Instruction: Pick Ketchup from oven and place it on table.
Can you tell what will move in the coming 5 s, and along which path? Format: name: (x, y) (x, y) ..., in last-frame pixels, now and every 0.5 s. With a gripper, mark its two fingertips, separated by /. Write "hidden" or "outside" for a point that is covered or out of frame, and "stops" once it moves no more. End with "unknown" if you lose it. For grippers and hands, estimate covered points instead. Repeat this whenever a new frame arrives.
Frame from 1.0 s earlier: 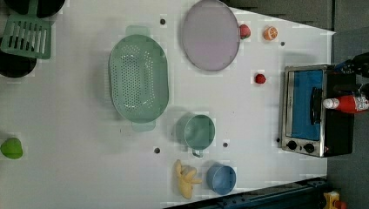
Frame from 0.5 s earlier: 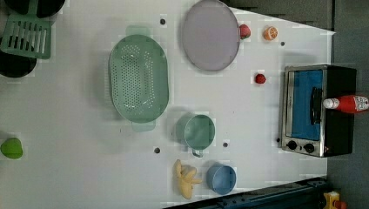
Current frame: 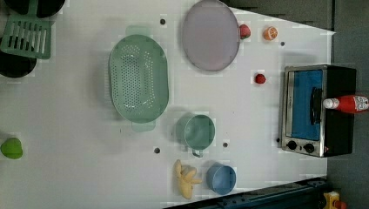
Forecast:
red ketchup bottle: (348, 104) (348, 104) (348, 104) (348, 105) (346, 108) (351, 104) (359, 98) (356, 93) (326, 92) (297, 91) (271, 91)
robot gripper: outside outside outside (356, 94)/(353, 120) (351, 97)/(352, 120) outside outside outside outside outside (264, 79)/(283, 96)

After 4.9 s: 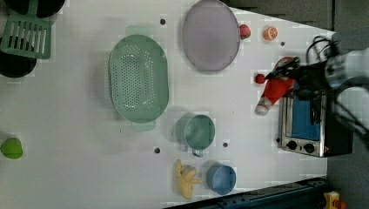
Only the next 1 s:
red ketchup bottle: (275, 89) (260, 96) (246, 102)
robot gripper: (266, 77)/(286, 94) (257, 83)/(274, 101) (248, 89)/(261, 109)

